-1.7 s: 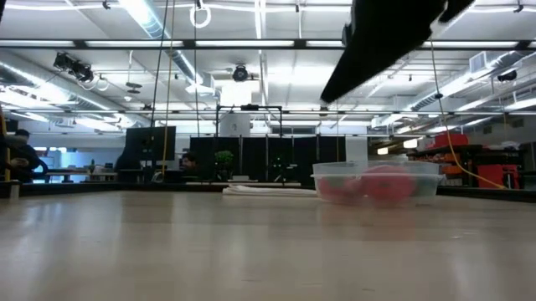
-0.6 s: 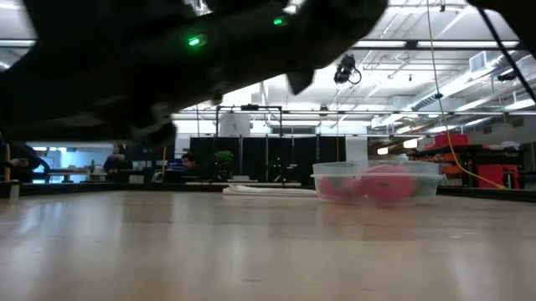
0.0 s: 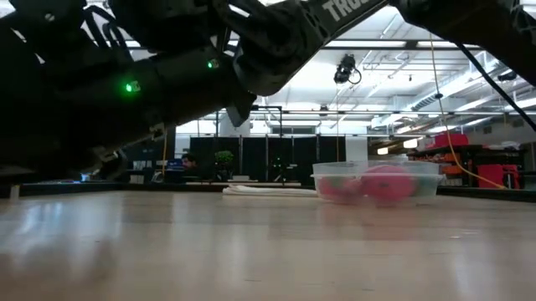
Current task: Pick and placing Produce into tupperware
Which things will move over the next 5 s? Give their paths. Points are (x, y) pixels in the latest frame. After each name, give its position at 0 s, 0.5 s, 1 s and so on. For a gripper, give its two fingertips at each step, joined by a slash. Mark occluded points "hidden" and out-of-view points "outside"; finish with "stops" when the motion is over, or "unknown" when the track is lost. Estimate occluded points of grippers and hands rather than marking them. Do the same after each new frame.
robot's left gripper: outside outside outside outside outside (96, 38)/(100, 19) outside outside outside outside (134, 191)/(134, 192)
robot's right gripper: outside outside outside (167, 140)/(170, 154) outside outside (420, 3)/(422, 9) (411, 9)/(415, 12) stops

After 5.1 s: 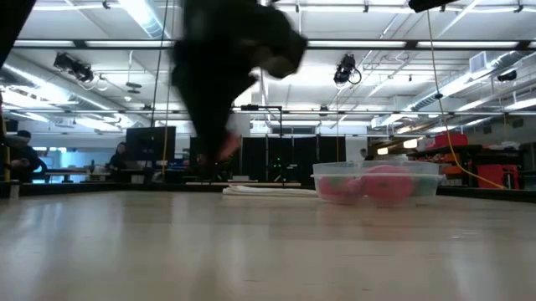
small red strawberry: (225, 146) (289, 167) (349, 187) stops
robot's left gripper: (201, 168)/(202, 169) (364, 123)/(366, 122) (357, 157)/(367, 157) (291, 116)/(303, 117) outside outside (137, 16)/outside (133, 45)/(125, 20) (132, 53)/(116, 28) (149, 61)/(135, 39) (148, 61)/(132, 39)
robot's right gripper: (410, 6)/(414, 10) (413, 5)/(417, 11) (426, 14)/(429, 25) (426, 15)/(428, 24) (464, 3)/(460, 17) (463, 0)/(458, 20) (456, 8)/(452, 25) (466, 10)/(459, 27) outside/(455, 15) outside (375, 11)/(365, 32)

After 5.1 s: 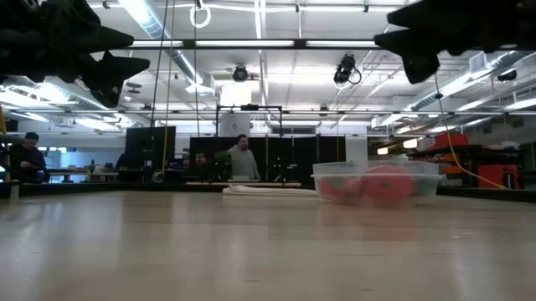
robot's left gripper: (148, 62)/(132, 40) (148, 63)/(133, 43) (150, 72)/(137, 54) (156, 50)/(142, 27) (159, 57)/(146, 34) (164, 63)/(152, 42) (162, 55)/(148, 32) (144, 25)/(125, 1) (147, 49)/(133, 28) (148, 62)/(135, 43) (148, 64)/(135, 45)
robot's right gripper: (386, 15)/(373, 37) (422, 50)/(408, 67) (422, 58)/(408, 73) (423, 57)/(409, 72) (423, 57)/(409, 73) (423, 58)/(409, 75) (423, 56)/(410, 76) (428, 52)/(413, 74) (433, 51)/(416, 73) stops

